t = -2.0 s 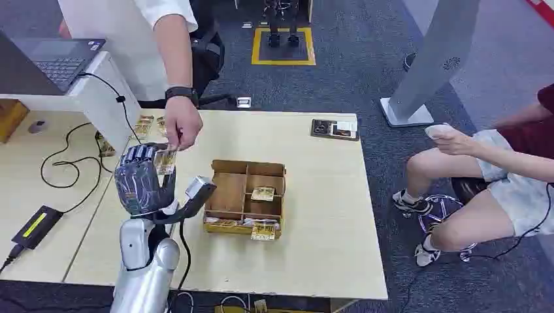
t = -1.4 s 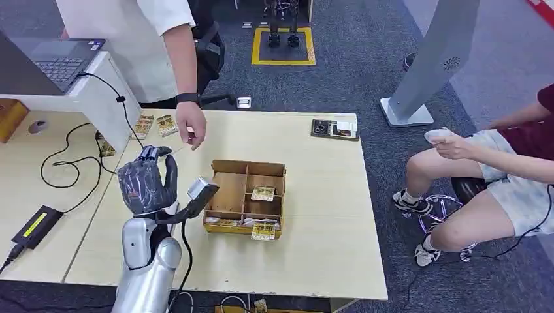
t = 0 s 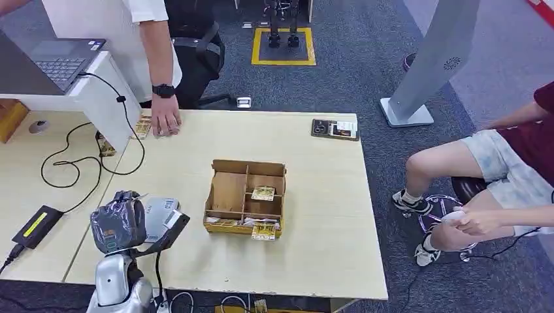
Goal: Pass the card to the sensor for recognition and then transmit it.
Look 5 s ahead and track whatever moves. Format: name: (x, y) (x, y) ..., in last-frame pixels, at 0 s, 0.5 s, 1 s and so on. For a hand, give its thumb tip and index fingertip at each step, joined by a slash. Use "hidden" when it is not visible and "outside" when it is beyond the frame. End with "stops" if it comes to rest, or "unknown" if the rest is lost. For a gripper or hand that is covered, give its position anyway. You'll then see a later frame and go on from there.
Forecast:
gold printed card: (140, 199) (139, 223) (144, 235) (148, 235) (147, 228) (137, 191) (132, 180) (128, 168) (131, 162) (142, 160) (157, 140)
grey card reader: (163, 219) (164, 219) (168, 219) (171, 219) (175, 218) (183, 213) (177, 214) (170, 216) (167, 216) stops
white handheld controller: (459, 219) (459, 219) (459, 221) (461, 214) (467, 186) (463, 169) (455, 161) (448, 153) (446, 145) (453, 142) (475, 144)
left robot hand: (141, 201)/(137, 195) (139, 225)/(134, 218) (144, 236)/(141, 228) (148, 238)/(147, 229) (147, 230)/(146, 222) (136, 194)/(136, 187) (134, 181)/(133, 173) (132, 167)/(130, 160) (136, 162)/(132, 153) (146, 162)/(136, 148) (159, 167)/(138, 135)
standing person's right hand (as seen in image): (155, 133)/(164, 135) (154, 133)/(164, 135) (156, 133)/(167, 135) (158, 134)/(168, 136) (156, 133)/(167, 137) (151, 128)/(162, 146) (151, 136)/(163, 157) (151, 145)/(165, 167) (145, 143)/(158, 168) (151, 148)/(155, 160) (162, 130)/(165, 134)
seated operator's hand: (459, 208)/(453, 223) (460, 210)/(455, 222) (461, 212)/(455, 223) (464, 205)/(458, 217) (470, 178)/(461, 188) (466, 163)/(456, 170) (458, 155)/(448, 162) (451, 147)/(440, 154) (449, 140)/(437, 148) (456, 137)/(445, 143) (479, 138)/(466, 143)

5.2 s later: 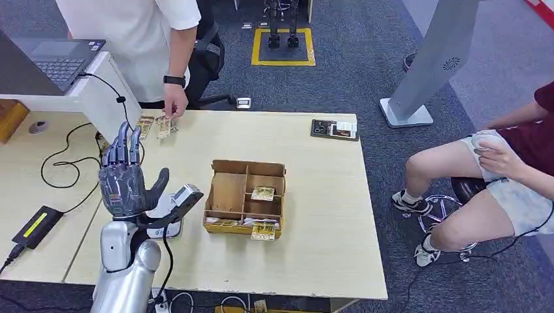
white handheld controller: (487, 147) (508, 147) (528, 146) (516, 143) (498, 142) (484, 141) (477, 141) (469, 143) (462, 149) stops
left robot hand: (165, 169)/(138, 127) (185, 211)/(162, 171) (205, 252)/(186, 214) (231, 277)/(224, 245) (237, 273)/(237, 239) (236, 259)/(239, 222) (234, 246)/(236, 204) (230, 240)/(236, 198) (226, 237)/(233, 196) (223, 235)/(230, 198) (221, 233)/(227, 202)
standing person's right hand (as seen in image): (168, 117)/(172, 119) (164, 121)/(170, 126) (159, 125)/(168, 133) stops
seated operator's hand: (492, 140)/(479, 144) (512, 140)/(498, 146) (532, 141)/(516, 147) (520, 135)/(506, 137) (500, 133)/(486, 136) (485, 133)/(472, 137) (479, 134)/(466, 139) (471, 136)/(458, 142) (464, 142)/(452, 148) stops

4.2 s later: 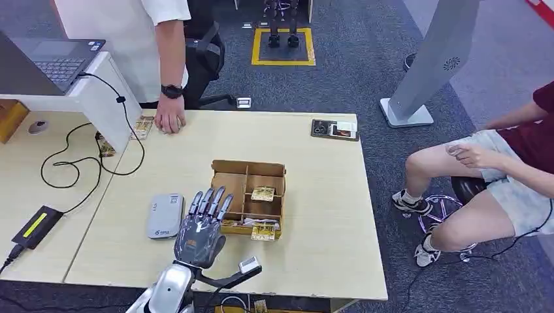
left robot hand: (224, 236)/(231, 195) (222, 234)/(229, 200) (220, 232)/(226, 204) (219, 233)/(224, 204) (219, 241)/(225, 199) stops

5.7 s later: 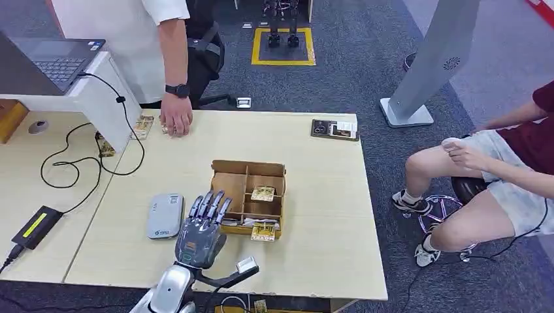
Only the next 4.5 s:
gold printed card: (226, 221) (225, 222) (227, 218) (222, 177) (208, 125) (190, 102) (181, 108) (176, 118) hidden hidden
white handheld controller: (454, 148) (457, 148) (459, 123) (454, 95) (446, 84) (443, 89) (447, 93) (465, 103) (504, 132) (529, 158)
left robot hand: (225, 233)/(230, 199) (222, 227)/(222, 216) (222, 219)/(224, 210) (213, 176)/(214, 168) (199, 122)/(199, 115) (183, 101)/(183, 93) (184, 109)/(175, 84) (194, 125)/(173, 77) (194, 148)/(167, 100) (190, 172)/(153, 128)
standing person's right hand (as seen in image): (163, 123)/(171, 134) (163, 123)/(171, 135) (163, 123)/(172, 135) (190, 128)/(197, 142) (203, 121)/(212, 144) (197, 104)/(196, 117) (186, 107)/(185, 114) (167, 113)/(172, 117) (145, 117)/(153, 122) (132, 126)/(141, 131)
seated operator's hand: (456, 141)/(444, 146) (459, 141)/(447, 146) (463, 116)/(450, 120) (458, 86)/(444, 90) (450, 75)/(435, 80) (447, 81)/(432, 87) (450, 85)/(434, 90) (468, 94)/(452, 99) (508, 122)/(491, 130) (532, 145)/(514, 159)

